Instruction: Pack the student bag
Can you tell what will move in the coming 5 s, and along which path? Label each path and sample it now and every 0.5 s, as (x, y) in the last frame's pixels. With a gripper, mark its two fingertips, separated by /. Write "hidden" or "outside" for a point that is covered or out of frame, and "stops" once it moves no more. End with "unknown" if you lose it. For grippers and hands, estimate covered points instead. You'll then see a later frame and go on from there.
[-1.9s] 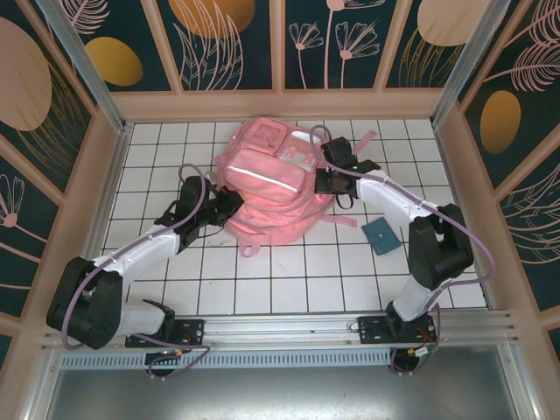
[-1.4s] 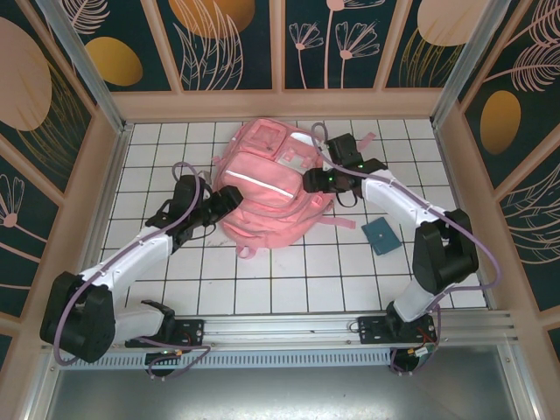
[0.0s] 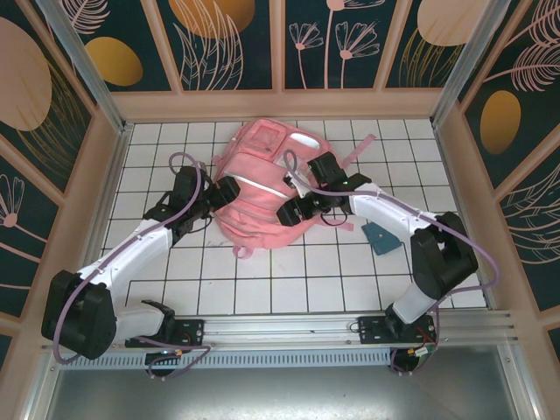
pink backpack: (277, 184) (277, 184) (277, 184) (278, 185) (280, 186) (281, 187) (282, 190) (283, 191) (283, 191) (285, 190) (289, 188)
robot's left gripper: (214, 197)/(234, 185) (214, 197)/(234, 185) (214, 197)/(234, 185) (214, 197)/(234, 185) (220, 196)/(237, 186) (233, 193)/(237, 190) (235, 196)/(246, 188) (240, 215)/(253, 212) (254, 226)/(264, 226) (259, 228)/(262, 228) (256, 224)/(256, 224)
robot's right gripper: (279, 218)/(291, 210) (284, 210)/(300, 204) (273, 216)/(292, 207) (286, 214)/(290, 212) (287, 214)/(287, 213) (272, 222)/(272, 222) (258, 224)/(271, 220) (286, 206)/(300, 216) (280, 206)/(290, 217) (281, 207)/(286, 213) (287, 205)/(288, 205)

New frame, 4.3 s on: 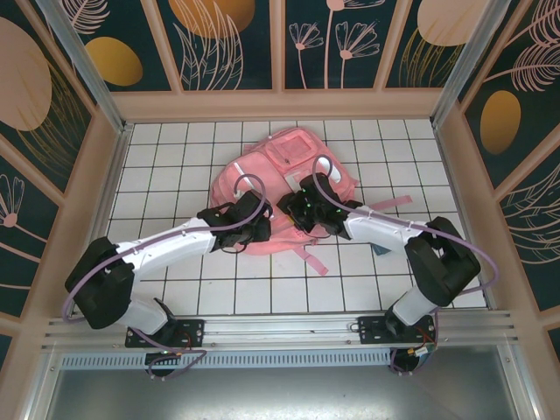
pink backpack: (283, 191) (287, 189) (292, 186) (296, 185) (296, 185) (296, 185) (296, 185) (296, 186) (299, 190) (302, 195) (303, 196)
robot's left gripper: (258, 229)/(266, 229) (257, 227)/(257, 227) (244, 211)/(244, 211) (257, 205)/(269, 208) (264, 213)/(278, 218) (273, 213)/(284, 219) (279, 217)/(280, 218) (263, 207)/(263, 207) (270, 205)/(271, 205) (297, 216)/(298, 216) (299, 215)/(299, 215)
robot's right gripper: (280, 206)/(288, 215) (284, 208)/(285, 209) (305, 199)/(305, 200) (308, 196)/(309, 197) (307, 193)/(308, 194) (307, 192)/(308, 193) (307, 191)/(308, 191) (310, 188)/(311, 188) (314, 176)/(327, 185) (325, 197)/(334, 211) (331, 200)/(341, 216)

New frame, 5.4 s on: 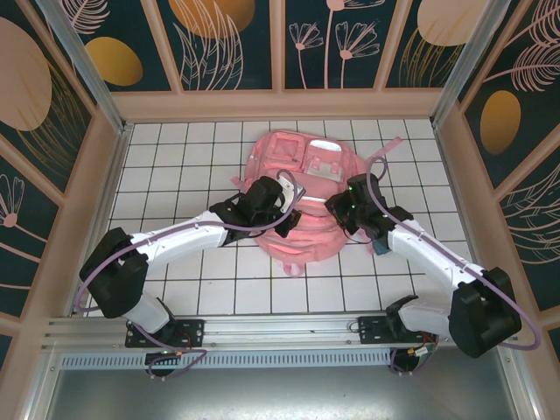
pink backpack: (303, 196) (304, 194) (298, 188) (288, 181) stops
teal wallet: (381, 236) (381, 236) (381, 235) (380, 234) (377, 233) (371, 232) (363, 228) (365, 228) (365, 224) (366, 213) (366, 202)
robot's left gripper: (298, 215)/(298, 215) (283, 213)/(283, 213) (253, 200)/(253, 200) (225, 200)/(242, 200) (212, 193)/(242, 192) (208, 190)/(240, 189) (209, 187)/(241, 185) (214, 183)/(245, 181) (231, 177)/(261, 179) (279, 182)/(302, 201) (283, 184)/(297, 201)
robot's right gripper: (329, 205)/(333, 211) (335, 201)/(335, 202) (330, 194)/(331, 194) (318, 175)/(335, 184) (388, 210)/(407, 229) (370, 226)/(385, 237) (360, 233)/(372, 241) (368, 236)/(376, 245) (372, 233)/(373, 233) (374, 208)/(374, 208) (372, 211)/(372, 211)

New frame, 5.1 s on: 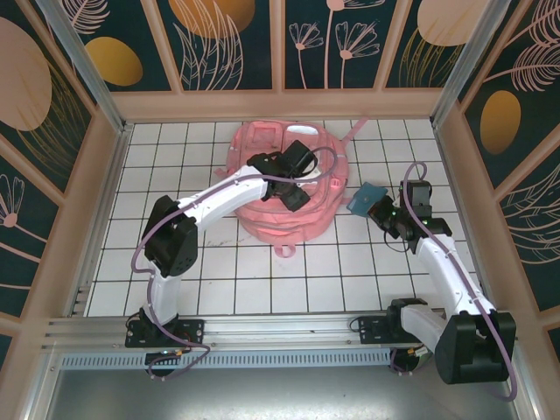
teal wallet: (367, 200) (360, 200) (345, 198) (338, 196) (329, 195) (316, 191) (310, 180) (307, 175) hidden hidden hidden
robot's left gripper: (284, 182)/(298, 199) (285, 177)/(298, 190) (253, 181)/(265, 194) (262, 175)/(267, 183) (282, 176)/(283, 177) (297, 166)/(297, 167) (304, 165)/(304, 166) (303, 162)/(303, 163) (295, 151)/(309, 163) (242, 166)/(265, 168) (255, 171)/(264, 167)
robot's right gripper: (372, 211)/(372, 211) (370, 211)/(370, 211) (352, 208)/(352, 209) (344, 209)/(345, 209) (342, 206)/(343, 206) (325, 206)/(326, 206) (316, 184)/(316, 184) (307, 169)/(310, 176) (328, 182)/(333, 193) (313, 192)/(324, 203) (302, 206)/(314, 216)

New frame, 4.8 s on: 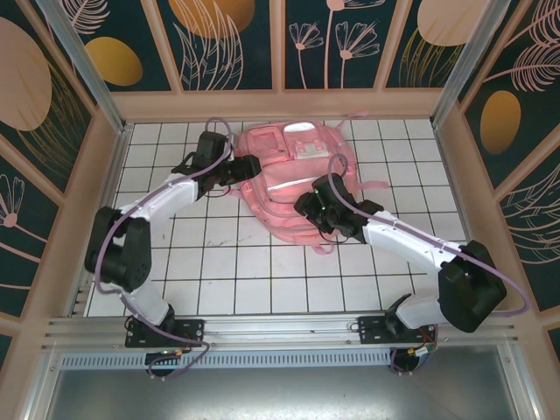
pink backpack: (297, 181) (295, 181) (290, 182) (277, 182) stops
robot's left gripper: (244, 171)/(258, 166) (264, 174)/(268, 172) (260, 182)/(260, 182) (253, 188)/(253, 187) (254, 186)/(254, 186) (255, 186)/(255, 186) (256, 187)/(256, 187) (258, 188)/(258, 188) (258, 190)/(258, 190) (257, 190)/(257, 189) (252, 182)/(253, 182)
robot's right gripper: (300, 206)/(312, 215) (304, 207)/(317, 217) (306, 207)/(320, 214) (299, 205)/(314, 208) (266, 215)/(278, 218) (267, 210)/(280, 216) (279, 215)/(282, 216) (286, 214)/(289, 214) (295, 217)/(297, 217) (306, 209)/(306, 209) (300, 207)/(300, 207)

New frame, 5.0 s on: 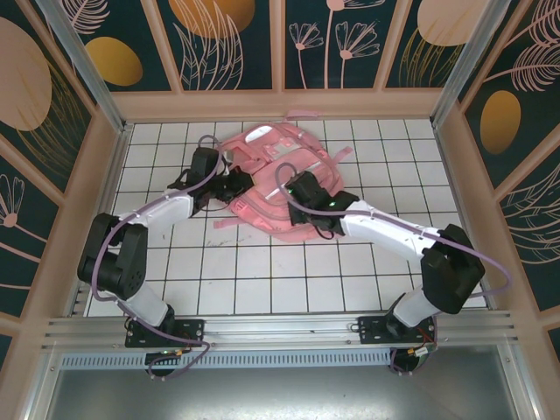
pink backpack: (280, 180) (270, 192) stops
robot's left gripper: (252, 182)/(253, 182) (207, 185)/(221, 174) (218, 201)/(224, 194) (224, 199)/(225, 198) (224, 200)/(225, 199) (225, 199)/(226, 198) (221, 195)/(231, 190) (169, 170)/(199, 157) (132, 208)/(162, 192) (133, 210)/(164, 197) (137, 202)/(169, 193)
robot's right gripper: (300, 206)/(301, 206) (246, 217)/(246, 216) (240, 216)/(240, 216) (247, 217)/(247, 217) (301, 208)/(301, 208) (307, 195)/(307, 195) (309, 188)/(310, 187) (340, 154)/(374, 150) (398, 192)/(429, 204) (386, 196)/(417, 204) (386, 192)/(416, 199)

